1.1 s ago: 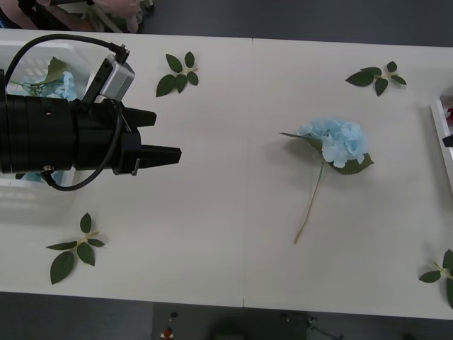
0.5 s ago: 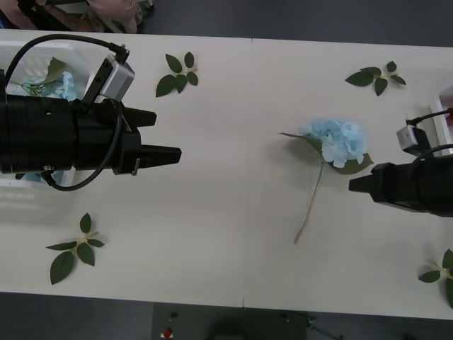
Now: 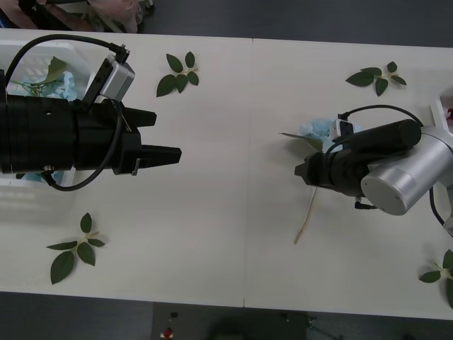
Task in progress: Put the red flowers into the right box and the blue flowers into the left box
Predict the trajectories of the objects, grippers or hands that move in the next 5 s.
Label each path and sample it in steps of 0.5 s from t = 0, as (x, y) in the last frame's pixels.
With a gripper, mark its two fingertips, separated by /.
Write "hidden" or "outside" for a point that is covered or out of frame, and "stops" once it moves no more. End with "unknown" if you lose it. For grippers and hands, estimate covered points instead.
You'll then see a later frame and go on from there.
blue hydrangea flower: (331, 157) (331, 157) (331, 131) (332, 104) (314, 57) (275, 27) (270, 14) (274, 14) (188, 26) (42, 44) (14, 66)
robot's left gripper: (176, 153)/(155, 121) (176, 153)/(155, 121) (176, 153)/(155, 121) (176, 153)/(155, 121) (206, 167)/(185, 144) (223, 128)/(206, 126) (253, 114)/(241, 114) (245, 107)/(245, 107) (165, 96)/(165, 96) outside outside
robot's right gripper: (298, 171)/(326, 177) (306, 175)/(334, 182) (307, 171)/(316, 172) (314, 149)/(314, 149) (301, 86)/(302, 86) (250, 57)/(250, 57) (243, 41)/(243, 41) (244, 39)/(244, 39) (239, 43)/(249, 41) (248, 64)/(265, 53) (304, 119)/(308, 90)

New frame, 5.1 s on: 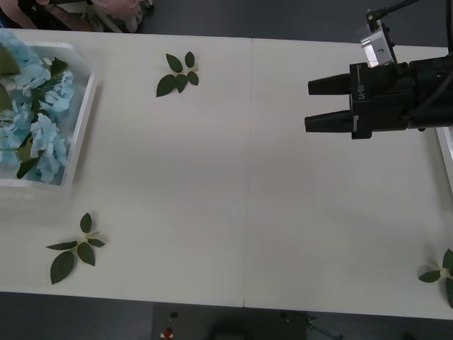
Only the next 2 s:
robot's left gripper: outside outside (152, 98)/(133, 74) (167, 132)/(149, 98) (178, 130)/(159, 96)
robot's right gripper: (305, 120)/(307, 89) (331, 102)/(328, 69) (337, 100)/(334, 67) stops

